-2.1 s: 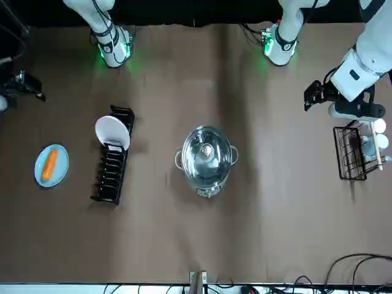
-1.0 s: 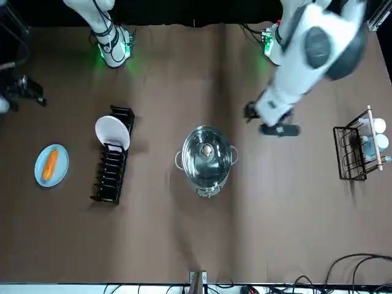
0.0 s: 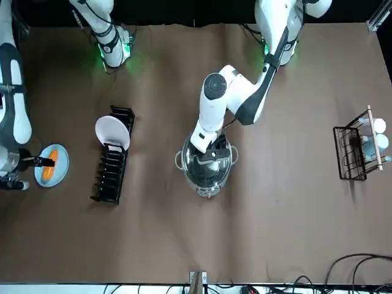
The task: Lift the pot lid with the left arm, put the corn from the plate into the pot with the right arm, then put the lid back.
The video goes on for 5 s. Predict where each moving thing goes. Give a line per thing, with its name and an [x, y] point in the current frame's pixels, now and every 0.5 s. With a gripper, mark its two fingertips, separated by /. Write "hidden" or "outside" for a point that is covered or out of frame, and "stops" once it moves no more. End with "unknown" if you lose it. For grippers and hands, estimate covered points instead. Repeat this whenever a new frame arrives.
glass pot lid: [207, 153] [207, 153] [207, 153] [207, 153] [219, 153] [242, 153] [279, 153] [298, 154] [300, 153] stops
orange corn cob: [50, 164] [50, 164] [50, 164] [50, 164] [51, 164] [52, 165] [60, 163] [90, 148] [143, 135] [184, 139] [204, 146]
left gripper: [55, 162]/[42, 164] [55, 166]/[43, 166] [58, 164]/[45, 164] [59, 165]/[46, 164] [58, 168]/[47, 166] [57, 171]/[48, 169] [65, 168]/[56, 166] [96, 151]/[86, 151] [150, 137]/[140, 138] [191, 137]/[181, 139] [210, 142]/[200, 143]
right gripper: [199, 153]/[214, 150] [200, 153]/[214, 150] [202, 151]/[212, 149] [203, 151]/[211, 150] [214, 151]/[222, 150] [236, 151]/[243, 150] [272, 151]/[280, 150] [293, 153]/[300, 152] [294, 152]/[302, 151] stops

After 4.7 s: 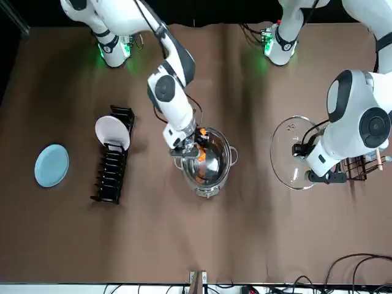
glass pot lid: [300, 153] [299, 150] [297, 147] [294, 145] [283, 145] [255, 143] [235, 145] [221, 147] [212, 150] [207, 153] [205, 153]
orange corn cob: [202, 145] [206, 148] [209, 151] [209, 155] stops
left gripper: [208, 140]/[198, 142] [212, 143]/[201, 144] [215, 145]/[204, 146] [219, 146]/[204, 147] [219, 140]/[202, 141] [195, 141]/[179, 142] [128, 137]/[106, 139] [70, 119]/[44, 121] [51, 105]/[24, 106] [55, 102]/[28, 103] [53, 102]/[28, 104]
right gripper: [295, 151]/[303, 151] [293, 148]/[301, 148] [292, 145]/[300, 145] [289, 143]/[297, 143] [277, 143]/[285, 142] [249, 140]/[257, 140] [230, 142]/[237, 141] [216, 143]/[223, 143] [208, 147]/[215, 146] [203, 150]/[210, 149] [202, 149]/[209, 149]

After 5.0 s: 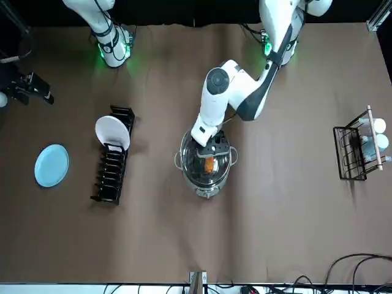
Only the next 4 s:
left gripper: [53, 102]/[28, 104] [53, 104]/[28, 105] [54, 105]/[29, 107] [54, 106]/[29, 107] [55, 107]/[29, 108] [55, 108]/[30, 108] [51, 109]/[25, 109] [46, 110]/[20, 111] [41, 111]/[14, 112]
right gripper: [202, 149]/[209, 149] [201, 150]/[211, 149] [200, 151]/[213, 149] [211, 150]/[226, 147] [229, 147]/[244, 144] [246, 144]/[263, 140] [266, 135]/[284, 130] [286, 124]/[304, 119] [306, 113]/[325, 107]

